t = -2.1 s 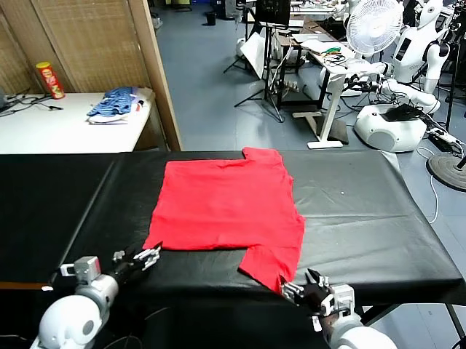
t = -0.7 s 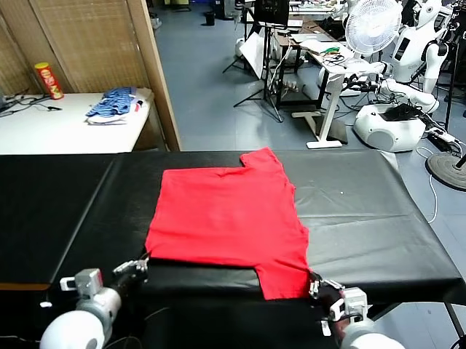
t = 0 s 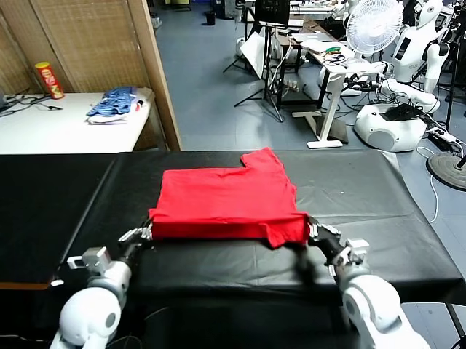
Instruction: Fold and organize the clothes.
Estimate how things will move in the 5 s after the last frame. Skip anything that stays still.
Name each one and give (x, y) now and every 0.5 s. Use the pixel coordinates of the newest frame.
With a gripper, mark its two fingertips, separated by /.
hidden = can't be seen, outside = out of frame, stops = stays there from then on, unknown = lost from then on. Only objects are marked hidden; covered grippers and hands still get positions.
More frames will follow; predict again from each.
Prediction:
red t-shirt: (229, 201) (229, 201) (229, 201) (229, 203) (228, 211) (227, 219) stops
robot's left gripper: (153, 218)/(156, 218) (147, 219)/(159, 218) (143, 234)/(168, 231) (155, 237)/(158, 237) (145, 246)/(147, 246) (137, 263)/(142, 263) (119, 240)/(149, 240) (146, 192)/(172, 191) (160, 179)/(182, 176) (155, 186)/(175, 183) (167, 183)/(169, 183)
robot's right gripper: (295, 205)/(293, 205) (306, 213)/(283, 217) (299, 231)/(286, 234) (300, 231)/(298, 232) (308, 244)/(306, 245) (310, 255)/(297, 258) (324, 201)/(296, 204) (311, 167)/(287, 169) (293, 164)/(271, 165) (281, 170)/(265, 170) (274, 169)/(272, 169)

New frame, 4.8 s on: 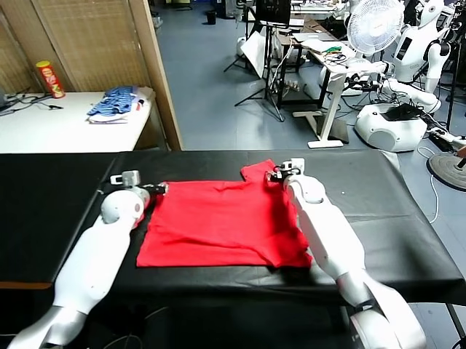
red t-shirt: (227, 222) (226, 222) (220, 223) (220, 232) stops
robot's left gripper: (166, 185)/(170, 184) (161, 181)/(162, 181) (146, 189)/(148, 189) (141, 209)/(143, 209) (139, 231)/(142, 231) (128, 233)/(151, 233) (140, 217)/(166, 213) (149, 220)/(161, 218) (149, 217)/(152, 217) (133, 215)/(160, 213) (133, 228)/(159, 223)
robot's right gripper: (274, 171)/(270, 171) (275, 163)/(274, 163) (287, 182)/(285, 182) (291, 199)/(289, 199) (291, 217)/(288, 218) (313, 213)/(288, 218) (302, 200)/(278, 203) (288, 205)/(277, 206) (288, 205)/(281, 206) (308, 205)/(282, 208) (310, 209)/(283, 211)

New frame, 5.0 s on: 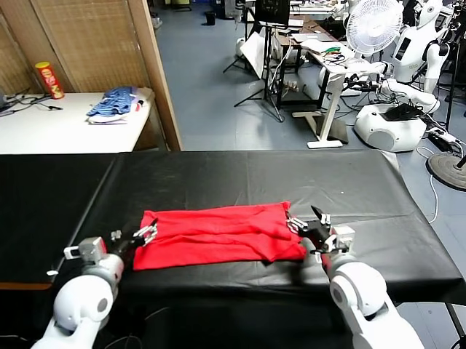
red t-shirt: (221, 236) (221, 236) (222, 236) (198, 234) (204, 233) (209, 232) (214, 231) stops
robot's left gripper: (133, 228)/(159, 223) (137, 243)/(162, 236) (148, 246)/(158, 243) (119, 231)/(122, 231) (143, 222)/(146, 223) (223, 216)/(226, 216) (232, 223)/(246, 224) (185, 216)/(213, 220) (176, 222)/(204, 225) (174, 222)/(199, 221) (174, 226)/(193, 218)
robot's right gripper: (310, 209)/(283, 211) (314, 210)/(287, 212) (314, 208)/(287, 211) (316, 207)/(288, 209) (321, 211)/(292, 213) (326, 214)/(297, 215) (310, 210)/(282, 213) (257, 204)/(232, 215) (263, 196)/(239, 208) (287, 200)/(261, 208) (293, 204)/(265, 209)

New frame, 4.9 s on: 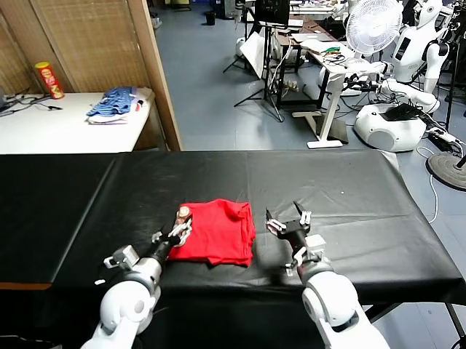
red t-shirt: (214, 233) (217, 233) (183, 227) (149, 221) (163, 221) (189, 222) (209, 228) (218, 229) (231, 228) (239, 228) (239, 228)
robot's left gripper: (174, 225)/(194, 217) (185, 230)/(191, 226) (177, 227)/(179, 226) (126, 210)/(129, 210) (140, 201)/(143, 202) (226, 215)/(228, 215) (236, 205)/(261, 211) (208, 205)/(235, 210) (191, 211)/(218, 215) (175, 219)/(203, 223) (153, 243)/(184, 248)
robot's right gripper: (292, 203)/(264, 210) (298, 203)/(269, 209) (309, 206)/(280, 210) (312, 206)/(282, 209) (314, 209)/(285, 212) (305, 215)/(277, 219) (276, 233)/(250, 240) (265, 235)/(242, 236) (272, 219)/(270, 219) (307, 210)/(279, 220) (330, 238)/(297, 244)

